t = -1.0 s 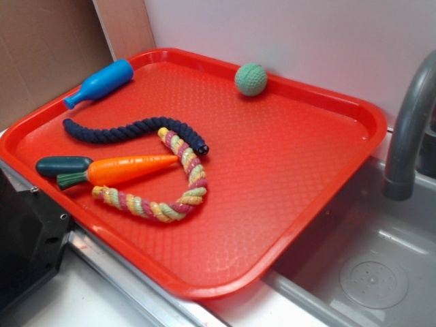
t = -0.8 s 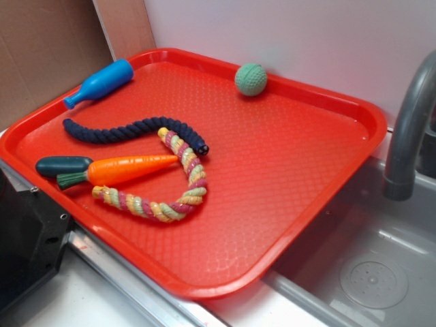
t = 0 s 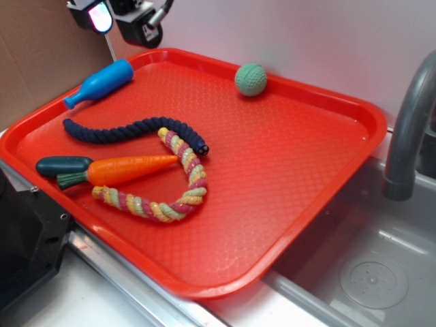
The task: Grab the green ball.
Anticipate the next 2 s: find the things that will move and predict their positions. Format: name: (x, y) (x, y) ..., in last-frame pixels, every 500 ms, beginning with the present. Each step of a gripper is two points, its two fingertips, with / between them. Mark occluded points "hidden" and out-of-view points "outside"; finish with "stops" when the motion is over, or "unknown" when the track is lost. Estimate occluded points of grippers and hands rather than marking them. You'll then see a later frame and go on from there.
robot's right gripper: (114, 40)/(153, 50) (116, 42)/(154, 51) (191, 88)/(225, 103) (211, 89)/(245, 103) (236, 90)/(264, 100)

